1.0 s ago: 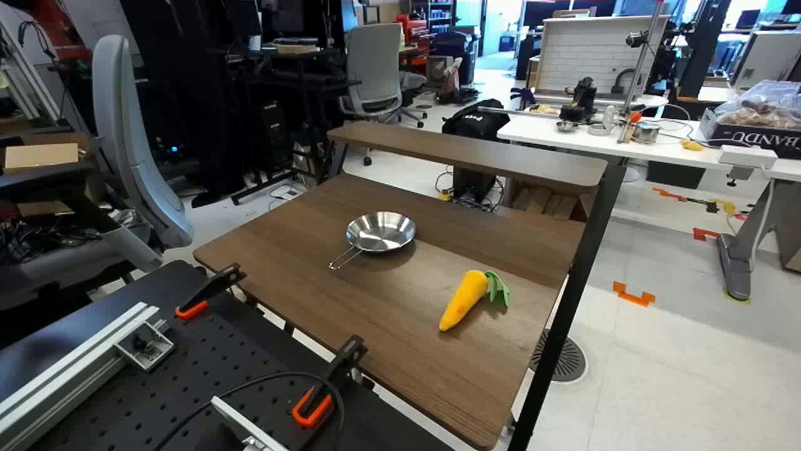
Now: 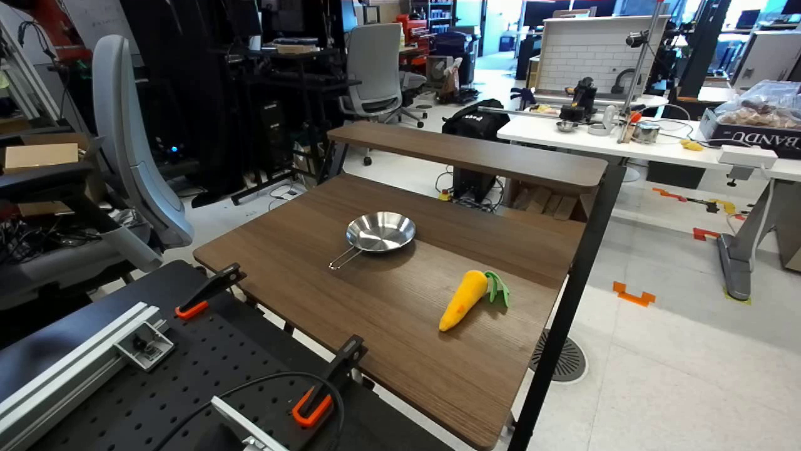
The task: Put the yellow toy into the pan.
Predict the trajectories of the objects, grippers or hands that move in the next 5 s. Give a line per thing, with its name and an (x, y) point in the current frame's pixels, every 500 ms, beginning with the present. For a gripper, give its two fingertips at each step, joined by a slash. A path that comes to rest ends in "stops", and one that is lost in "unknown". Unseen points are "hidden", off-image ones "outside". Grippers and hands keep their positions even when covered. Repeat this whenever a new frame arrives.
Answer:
gripper: (250, 31)/(200, 34) (251, 44)/(200, 45) (288, 88)/(238, 82) (352, 146)/(298, 132) (422, 213)/(362, 187) (487, 234)/(423, 209) (491, 258)/(433, 237) (480, 279)/(428, 259) (489, 298)/(437, 275) (499, 312)/(446, 287) (490, 314)/(443, 291)

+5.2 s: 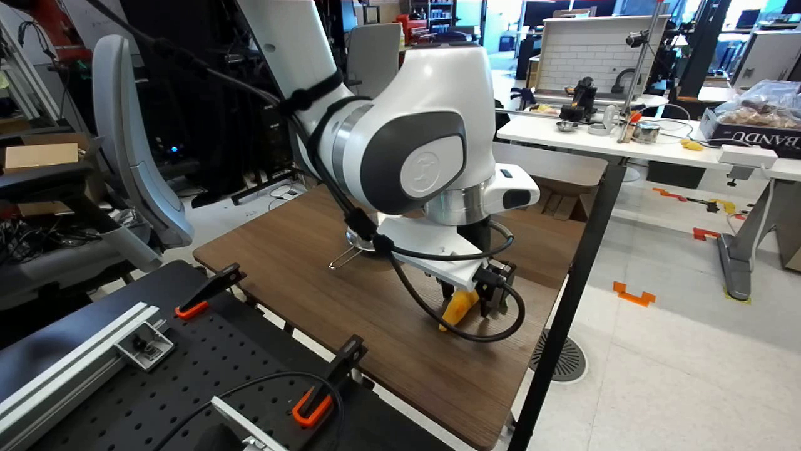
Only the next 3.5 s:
yellow plush carrot with green leaves: (471, 297) (465, 295) (450, 263) (435, 229) (410, 210) (383, 208) (377, 218) (379, 233)
gripper: (483, 314)/(447, 297) (467, 304)/(458, 300) (463, 289)/(457, 287) (448, 242)/(442, 240) (411, 213)/(406, 212) (384, 213)/(378, 212) (378, 221)/(367, 218) (389, 223)/(355, 215)

